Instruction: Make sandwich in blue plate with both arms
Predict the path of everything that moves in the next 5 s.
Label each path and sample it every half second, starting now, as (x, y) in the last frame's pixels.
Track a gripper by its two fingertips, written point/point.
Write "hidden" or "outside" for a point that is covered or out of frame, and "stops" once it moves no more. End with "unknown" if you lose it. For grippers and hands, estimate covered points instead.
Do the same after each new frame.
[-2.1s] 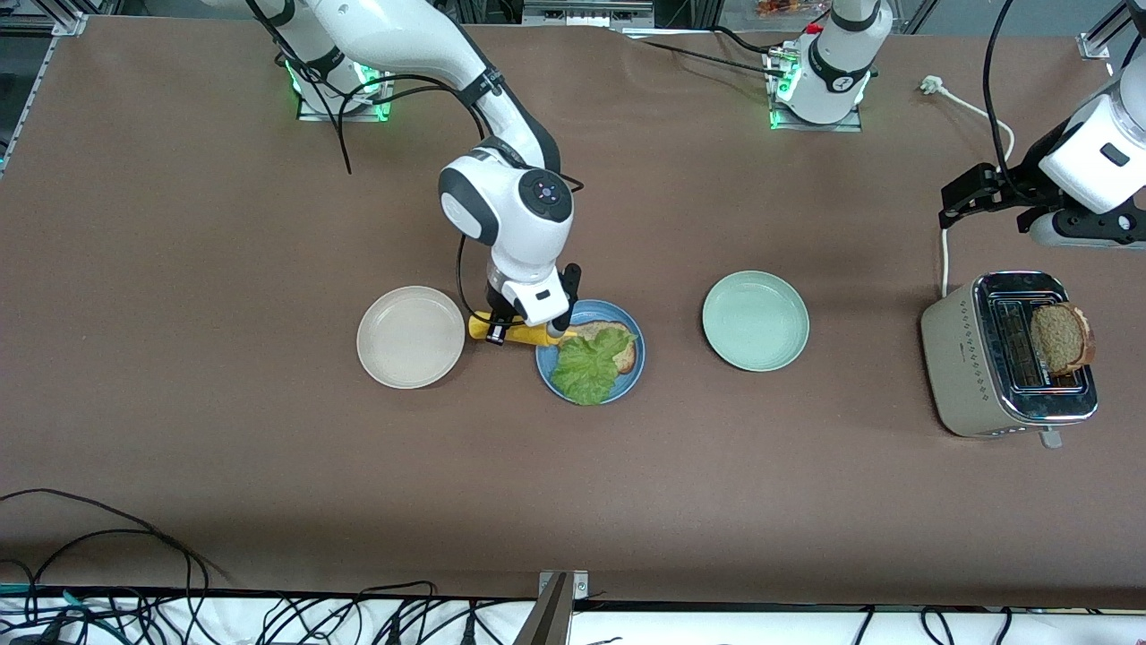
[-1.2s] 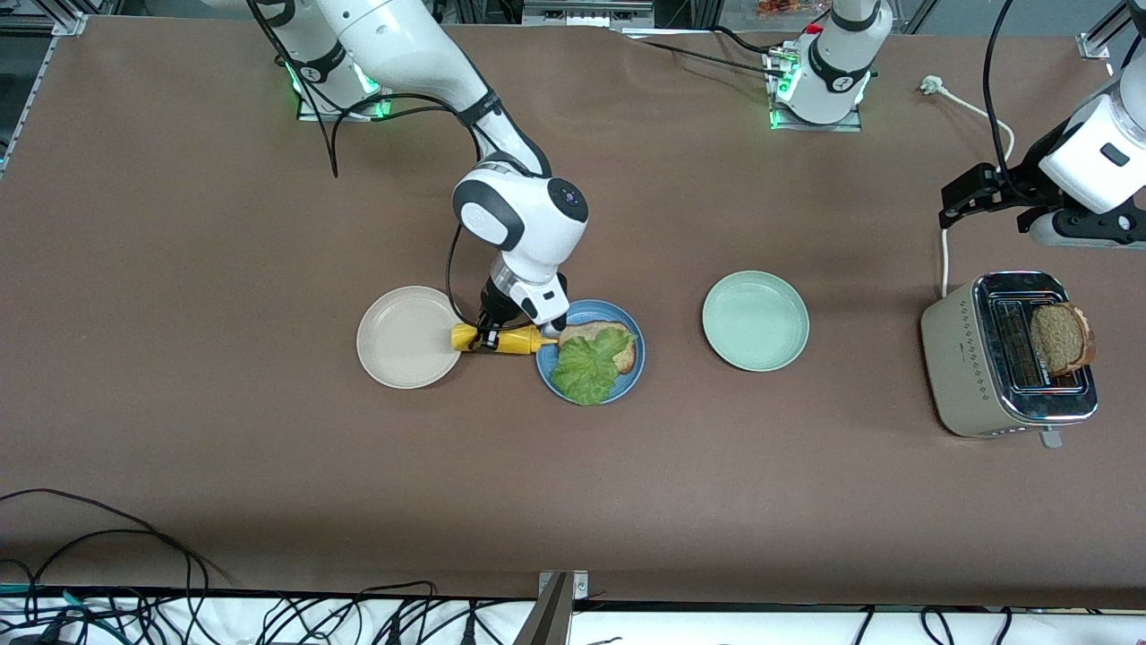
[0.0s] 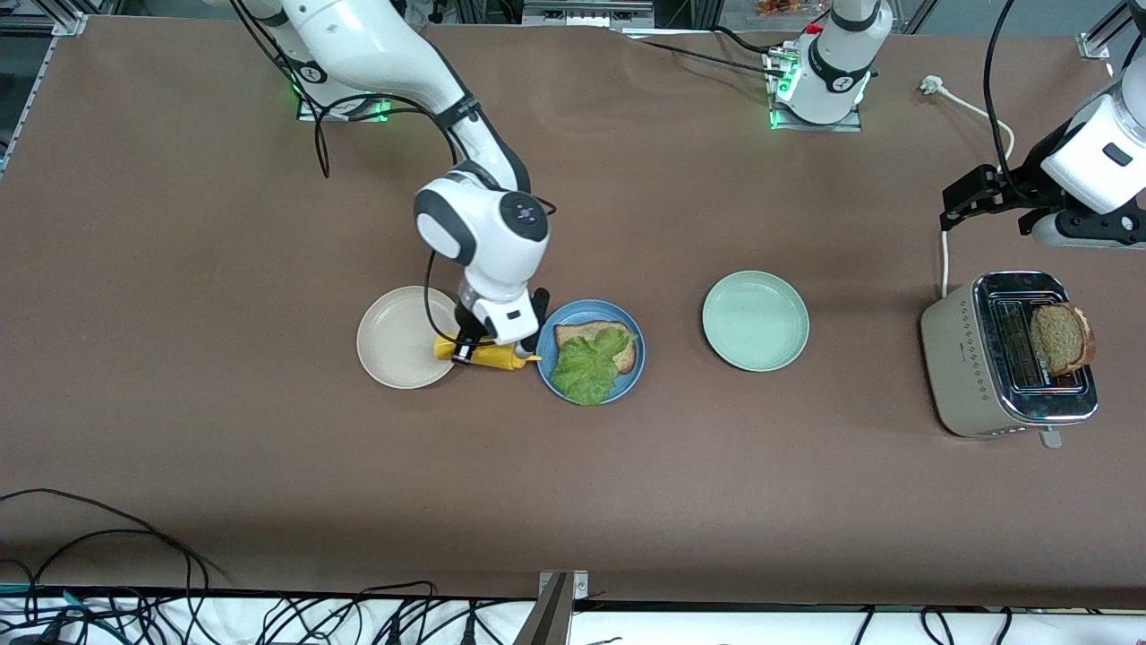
yellow mustard bottle: (482, 355) (469, 353) (433, 347) (376, 340) (315, 332) (300, 333) stops
robot's left gripper: (945, 223)/(1018, 227) (946, 223)/(1018, 227) (946, 223)/(1018, 227) (945, 223)/(1018, 227) (945, 223)/(1017, 227) (945, 224)/(1017, 228) (953, 232)/(1024, 234) (1014, 278)/(1083, 274) (1061, 303)/(1126, 303) (1068, 325)/(1129, 325) (1065, 339)/(1124, 336)
robot's right gripper: (456, 362)/(459, 354) (437, 359)/(441, 351) (399, 349)/(403, 339) (358, 344)/(361, 334) (305, 338)/(306, 327) (314, 342)/(314, 332) (332, 343)/(332, 334) (330, 345)/(329, 336) (335, 347)/(334, 338) (332, 352)/(332, 338) (317, 376)/(317, 331)

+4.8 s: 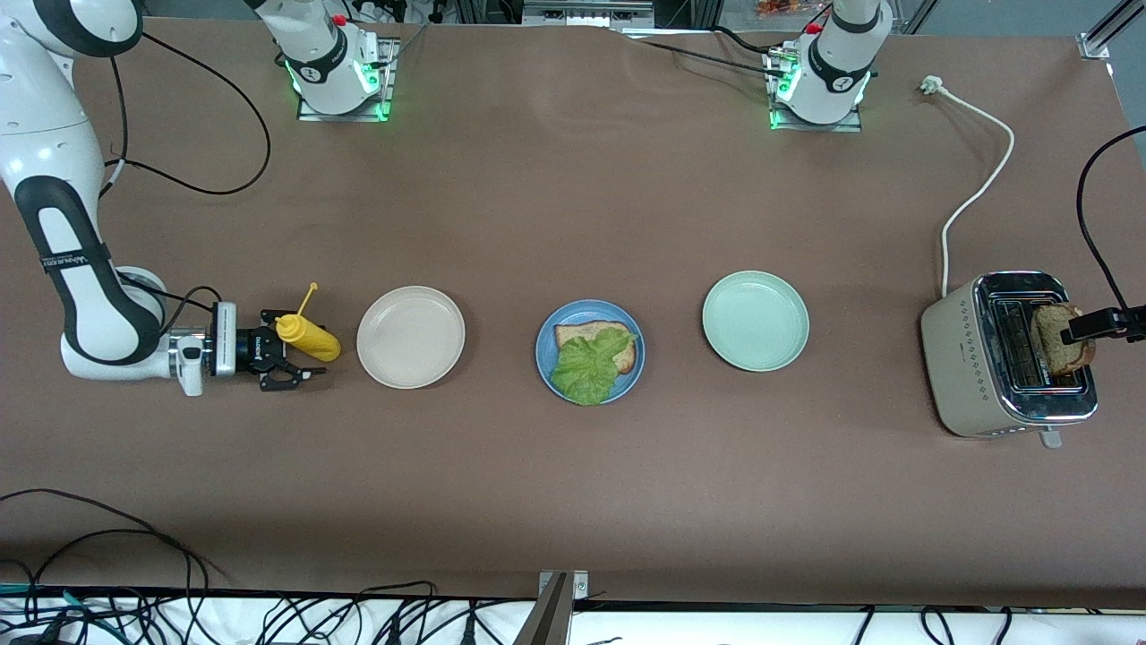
toasted bread slice: (1058, 339) (1058, 339) (1058, 339) (1061, 340) (1069, 343) (1062, 336) (961, 320) (860, 305) (760, 300) (671, 320) (611, 338)
robot's left gripper: (1066, 337)/(1125, 336) (1061, 340)/(1115, 337) (1062, 339)/(1084, 338) (1066, 339)/(1075, 338) (1084, 344)/(1090, 344) (1103, 324)/(1110, 324) (1030, 300)/(1036, 302) (900, 294)/(905, 296) (779, 292)/(784, 294) (686, 314)/(691, 315) (625, 331)/(629, 331)
robot's right gripper: (326, 366)/(325, 330) (304, 384)/(305, 338) (274, 390)/(275, 344) (237, 392)/(241, 342) (203, 385)/(217, 334) (181, 366)/(214, 324) (193, 339)/(241, 316) (178, 304)/(236, 297) (133, 255)/(197, 253) (143, 264)/(207, 262) (142, 265)/(210, 262)

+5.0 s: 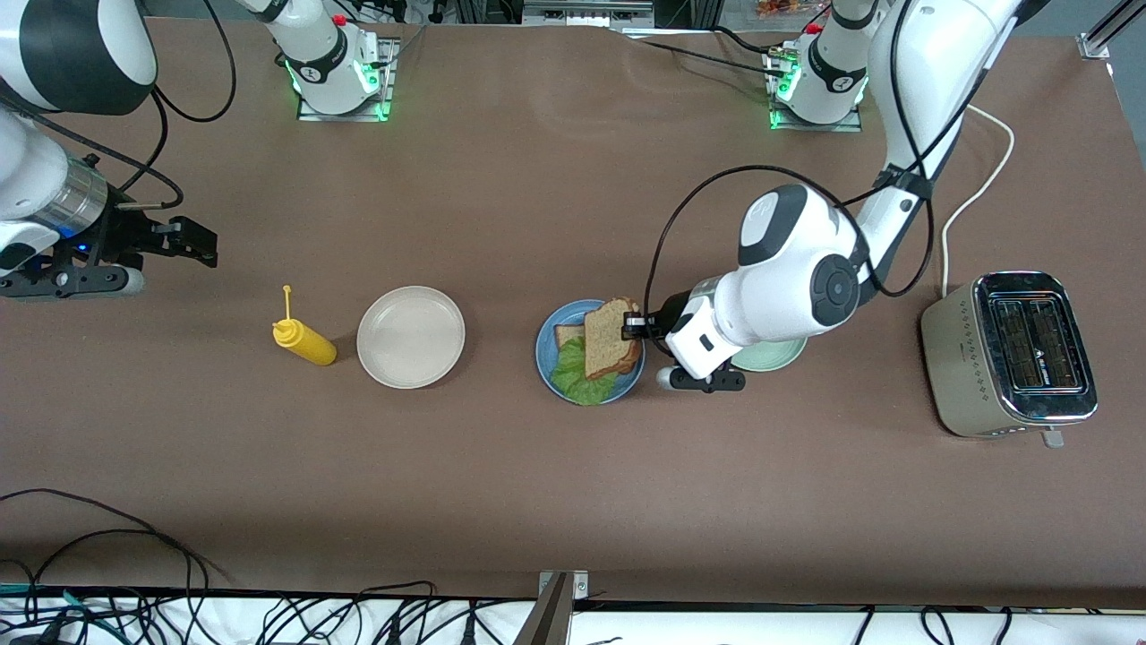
toasted bread slice: (611, 339) (589, 347) (585, 351) (588, 351) (595, 352) (604, 356) stops
robot's left gripper: (624, 331)/(629, 332) (601, 341)/(605, 341) (597, 346)/(602, 346) (592, 344)/(608, 343) (588, 345)/(625, 343) (596, 333)/(642, 335) (642, 316)/(695, 319) (733, 288)/(796, 289) (829, 263)/(900, 258) (930, 229)/(1007, 228) (969, 195)/(1046, 195)
robot's right gripper: (142, 265)/(210, 262) (131, 264)/(199, 261) (125, 265)/(194, 259) (121, 265)/(190, 259) (121, 266)/(190, 259) (121, 266)/(191, 258) (121, 266)/(190, 258) stops

